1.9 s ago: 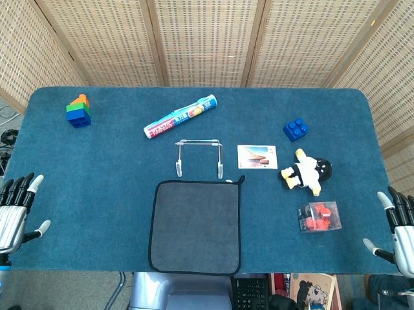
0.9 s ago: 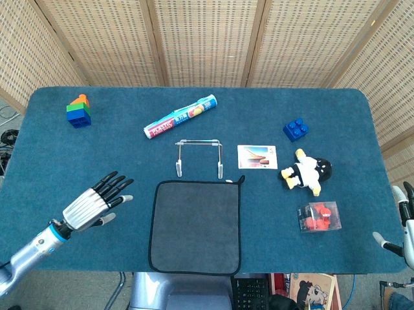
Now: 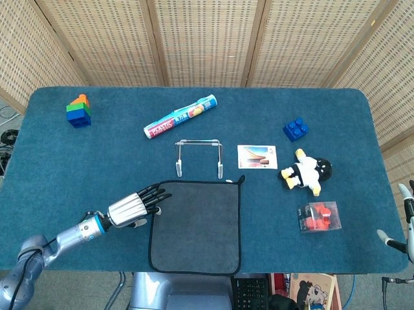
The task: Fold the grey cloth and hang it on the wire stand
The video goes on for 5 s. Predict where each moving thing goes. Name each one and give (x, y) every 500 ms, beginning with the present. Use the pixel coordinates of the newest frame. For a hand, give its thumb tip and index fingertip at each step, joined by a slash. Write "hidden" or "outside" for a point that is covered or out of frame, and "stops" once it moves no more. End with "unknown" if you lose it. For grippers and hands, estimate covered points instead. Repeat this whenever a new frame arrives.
grey and blue cloth: (196, 227) (196, 227) (196, 227) (197, 227) (187, 226) (166, 220) (148, 216) (152, 216) (160, 217) stops
left robot hand: (146, 221)/(159, 213) (151, 222)/(163, 215) (157, 222)/(165, 217) (159, 220)/(162, 219) (148, 216)/(152, 214) (126, 210)/(130, 208) (109, 207)/(112, 205) (134, 209)/(138, 207) (166, 218)/(169, 216) (172, 218)/(175, 216) (173, 219)/(191, 208)
right robot hand: (378, 231)/(400, 185) (379, 231)/(401, 185) (381, 231)/(405, 185) (381, 231)/(405, 185) (381, 232)/(405, 186) (379, 234)/(401, 187) (378, 234)/(400, 187) (379, 234)/(402, 188) (383, 234)/(408, 188) stops

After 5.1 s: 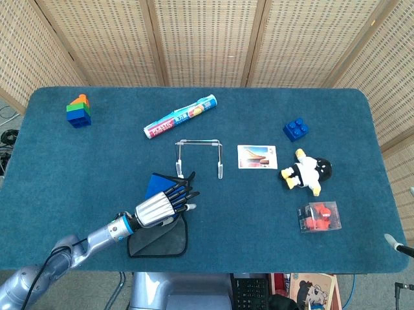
left robot hand: (173, 219)/(195, 206) (168, 216)/(195, 191) (141, 216)/(167, 198) (114, 232)/(134, 222) (119, 241)/(138, 231) (130, 241)/(141, 236) (144, 244)/(150, 241) (162, 241)/(168, 239) (177, 242)/(184, 240) (177, 233)/(202, 211) (162, 200)/(173, 165)

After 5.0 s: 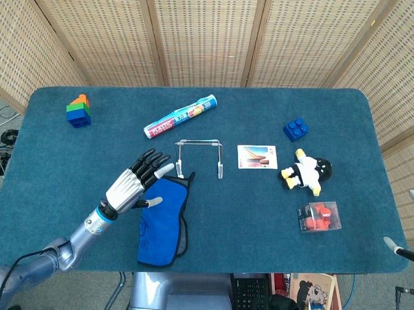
grey and blue cloth: (163, 220) (163, 220) (163, 220) (163, 220) (163, 220) (163, 220) (162, 220) (160, 210) (150, 185) (146, 144) (159, 122)
left robot hand: (162, 200)/(173, 165) (135, 175)/(142, 143) (141, 180)/(148, 157) (154, 184)/(158, 166) (153, 181)/(156, 168) (153, 181)/(156, 170) (151, 184)/(151, 178) (143, 175)/(143, 170) (128, 156)/(129, 150) (123, 130)/(124, 123) (136, 108)/(136, 100)

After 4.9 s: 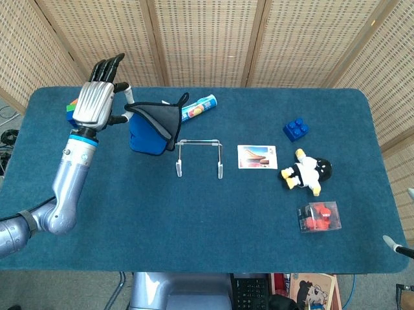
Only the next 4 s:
grey and blue cloth: (155, 126) (176, 106) (189, 111) (193, 123) (194, 130) (194, 141) (192, 153) (189, 158) (188, 163)
left robot hand: (131, 112)/(131, 104) (157, 92)/(156, 84) (176, 91)/(175, 82) (179, 105)/(178, 96) (179, 120)/(179, 110) (177, 138)/(178, 129) (169, 158)/(171, 150) (164, 169)/(173, 146) (164, 172)/(180, 127)

